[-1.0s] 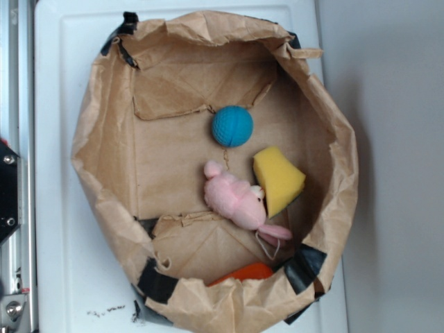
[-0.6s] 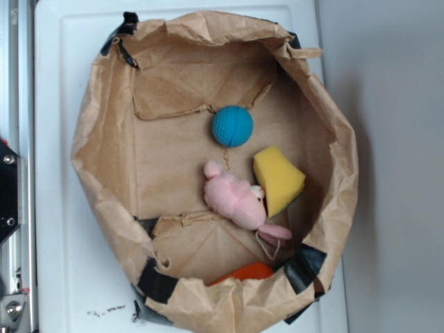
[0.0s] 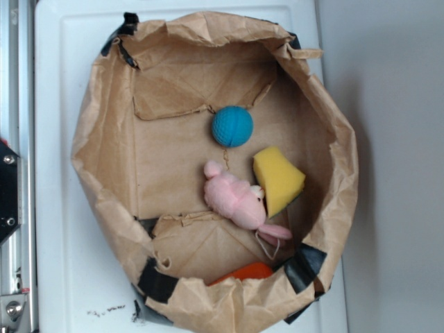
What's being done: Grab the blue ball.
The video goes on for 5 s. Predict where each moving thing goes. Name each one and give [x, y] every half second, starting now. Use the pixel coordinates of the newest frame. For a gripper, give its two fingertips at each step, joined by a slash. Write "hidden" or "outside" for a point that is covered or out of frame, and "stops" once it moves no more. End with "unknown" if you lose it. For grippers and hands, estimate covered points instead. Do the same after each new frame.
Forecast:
blue ball: [232, 126] [232, 126] [232, 126] [232, 126] [232, 126] [232, 126] hidden hidden [232, 128] [232, 131] [229, 137]
pink plush bunny: [238, 202] [238, 202] [238, 202] [238, 202] [238, 202] [238, 202] [238, 202] [238, 202] [237, 203] [236, 206] [233, 211]
yellow sponge: [278, 180] [278, 180] [278, 180] [278, 180] [278, 180] [278, 180] [278, 180] [278, 180] [280, 181] [284, 183] [298, 182]
black robot gripper: outside outside outside [165, 232]/[135, 108] [179, 228]/[153, 106] [196, 222]/[176, 104] [222, 198]/[203, 91] [249, 169]/[224, 78] [256, 159]/[217, 85] [246, 174]/[208, 103] [241, 183]/[204, 106]

